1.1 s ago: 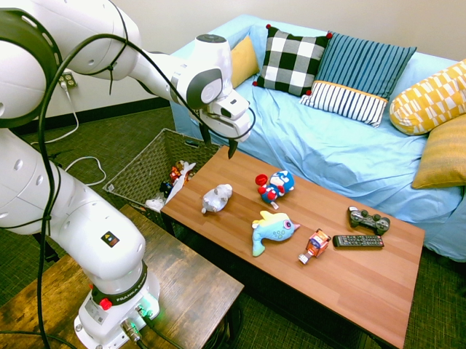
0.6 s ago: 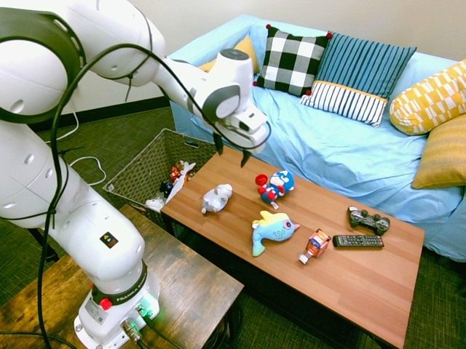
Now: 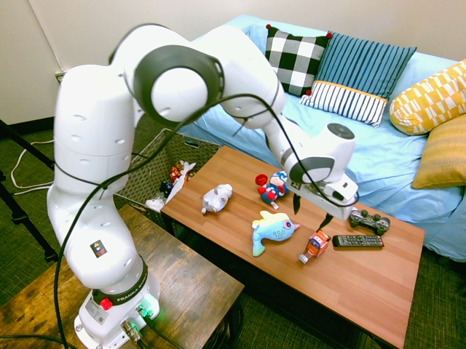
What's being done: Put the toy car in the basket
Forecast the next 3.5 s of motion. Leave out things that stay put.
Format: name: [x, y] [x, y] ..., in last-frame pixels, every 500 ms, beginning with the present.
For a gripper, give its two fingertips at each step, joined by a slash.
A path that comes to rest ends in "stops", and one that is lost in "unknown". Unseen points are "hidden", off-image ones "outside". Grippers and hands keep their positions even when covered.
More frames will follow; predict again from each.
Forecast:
orange toy truck: [315, 246] [315, 246] [314, 245] [293, 223] [260, 186] [227, 150] [181, 130] [153, 124]
gripper: [320, 226]/[299, 212] [325, 244]/[306, 230] [325, 241]/[306, 227] [322, 239]/[310, 230] [332, 214]/[320, 206] [263, 140]/[250, 140] [143, 124]/[133, 127] [159, 114]/[148, 117]

